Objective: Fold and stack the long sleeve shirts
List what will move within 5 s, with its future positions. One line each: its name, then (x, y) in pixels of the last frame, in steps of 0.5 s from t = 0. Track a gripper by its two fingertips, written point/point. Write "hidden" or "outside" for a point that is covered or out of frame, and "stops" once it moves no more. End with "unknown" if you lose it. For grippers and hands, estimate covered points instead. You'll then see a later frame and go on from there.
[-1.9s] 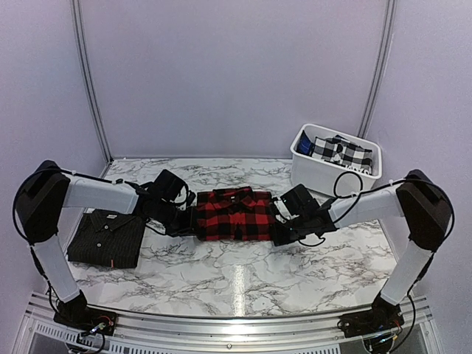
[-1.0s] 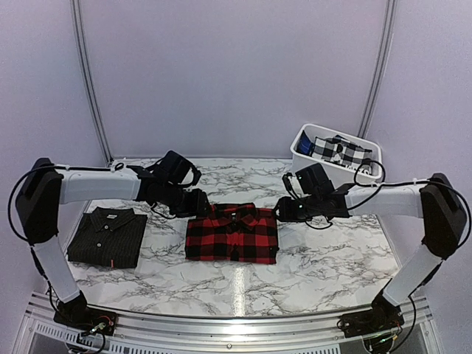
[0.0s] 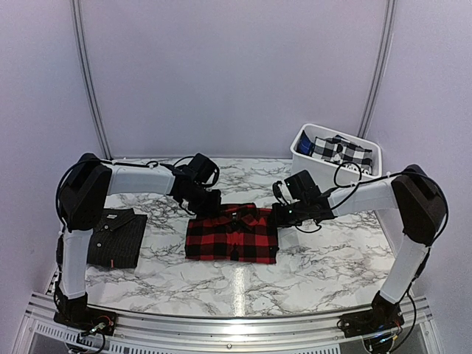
red and black plaid shirt: (232, 233) (233, 231) (235, 230) (235, 231) (235, 231) (252, 232) (263, 233) (269, 234) (275, 234) stops
black pinstriped shirt: (108, 238) (108, 238) (108, 238) (108, 238) (108, 238) (108, 238) (118, 236) (138, 231) (157, 226) (181, 217) (186, 215)
robot's left gripper: (217, 210)/(218, 210) (221, 203)/(221, 203) (228, 196)/(228, 196) (222, 199)/(231, 200) (169, 187)/(182, 185) (139, 230)/(154, 229) (135, 235)/(149, 235) (141, 232)/(141, 232) (188, 220)/(188, 220) (218, 209)/(223, 210) (224, 197)/(238, 197)
robot's right gripper: (268, 220)/(268, 220) (271, 218)/(271, 218) (277, 224)/(277, 224) (252, 209)/(262, 209) (223, 232)/(234, 229) (228, 237)/(243, 233) (259, 237)/(275, 234) (264, 230)/(283, 227) (274, 216)/(295, 215) (293, 217)/(314, 218) (305, 219)/(325, 224)

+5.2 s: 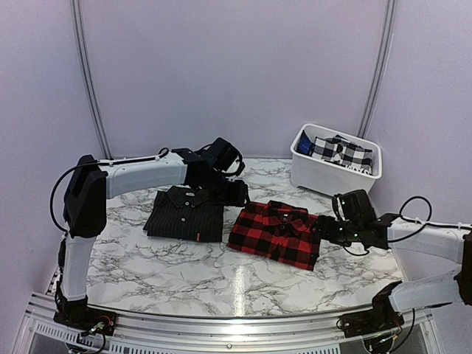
red and black plaid shirt: (276, 235) (276, 235) (276, 235) (276, 230) (267, 215) (220, 200) (192, 196) (185, 204) (186, 208) stops
robot's left gripper: (235, 204)/(248, 204) (236, 225)/(250, 226) (238, 228)/(252, 230) (250, 229)/(250, 229) (245, 203)/(245, 203) (191, 192)/(191, 192) (164, 188)/(164, 188) (158, 198)/(158, 198) (158, 208)/(158, 208) (143, 196)/(154, 193) (151, 223)/(153, 222)
robot's right gripper: (311, 228)/(329, 234) (310, 239)/(324, 244) (306, 238)/(317, 243) (307, 232)/(307, 232) (293, 202)/(293, 202) (246, 190)/(246, 190) (212, 187)/(212, 187) (212, 197)/(215, 197) (223, 209)/(234, 209) (204, 213)/(213, 212) (206, 228)/(214, 227)

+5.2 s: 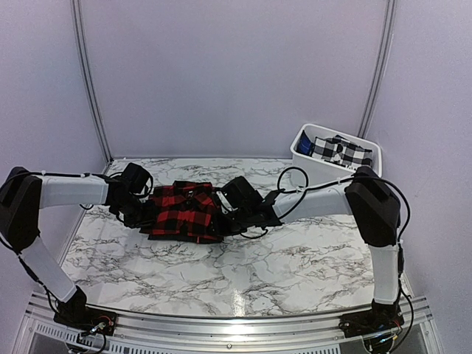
red and black plaid shirt: (185, 210) (185, 209) (185, 209) (183, 208) (167, 191) (152, 174) (148, 170) stops
black pinstriped shirt: (186, 217) (186, 217) (186, 217) (184, 215) (167, 198) (150, 180) (147, 176) stops
robot's left gripper: (152, 223)/(153, 223) (172, 211)/(177, 210) (207, 245)/(221, 243) (210, 243)/(223, 238) (184, 224)/(196, 217) (158, 201)/(167, 194) (167, 192)/(177, 186) (160, 185)/(175, 178) (170, 183)/(191, 181) (167, 176)/(192, 174) (166, 173)/(191, 171)
robot's right gripper: (207, 231)/(216, 230) (216, 217)/(232, 216) (251, 205)/(276, 206) (258, 212)/(283, 212) (259, 213)/(284, 214) (259, 213)/(284, 214) (259, 215)/(285, 216) (263, 210)/(289, 211) (272, 186)/(300, 188) (285, 168)/(312, 172) (286, 166)/(314, 170)

